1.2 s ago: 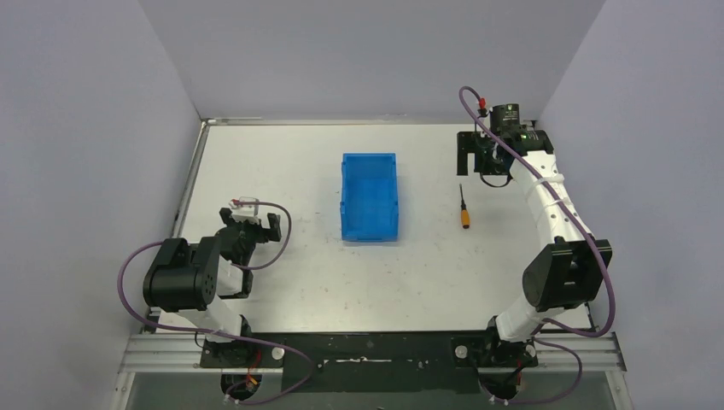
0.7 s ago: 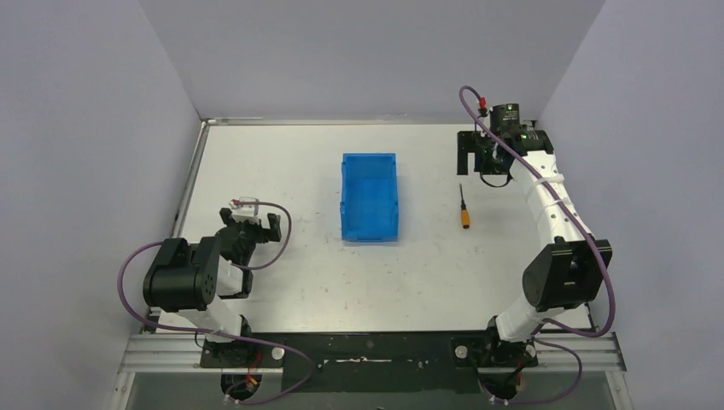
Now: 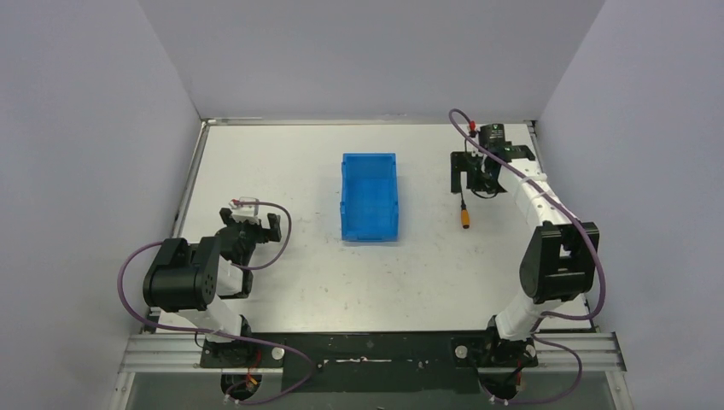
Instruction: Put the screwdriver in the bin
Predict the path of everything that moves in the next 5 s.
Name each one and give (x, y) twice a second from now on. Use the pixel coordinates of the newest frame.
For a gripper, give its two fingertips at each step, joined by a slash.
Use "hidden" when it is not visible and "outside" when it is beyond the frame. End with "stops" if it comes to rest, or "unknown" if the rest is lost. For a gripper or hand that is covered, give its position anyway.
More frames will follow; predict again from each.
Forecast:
screwdriver with orange handle: (464, 207) (464, 207) (464, 207) (464, 207) (467, 205) (472, 190) (464, 176) (430, 177) (391, 181) (371, 187) (370, 197)
right gripper: (455, 191)/(496, 191) (453, 208)/(490, 208) (454, 214)/(484, 214) (459, 215)/(475, 215) (464, 213)/(473, 213) (468, 198)/(477, 198) (460, 183)/(470, 183) (425, 185)/(435, 185) (385, 189)/(395, 189) (365, 196)/(375, 196) (365, 205)/(375, 205)

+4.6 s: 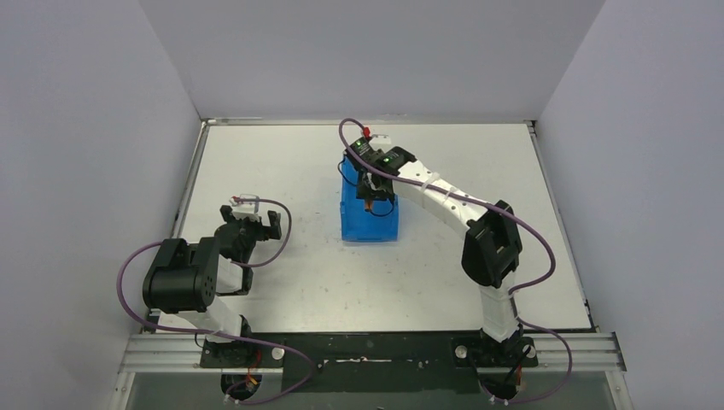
screwdriver with orange handle: (369, 189) (371, 199) (369, 207) stops
right gripper: (363, 198)/(373, 198) (365, 208)/(375, 208) (364, 216)/(375, 216) (360, 217)/(379, 217) (354, 214)/(384, 214) (352, 196)/(385, 196) (351, 179)/(388, 179) (375, 172)/(414, 172) (428, 167)/(469, 168) (473, 164)/(514, 167) (472, 165)/(513, 167)

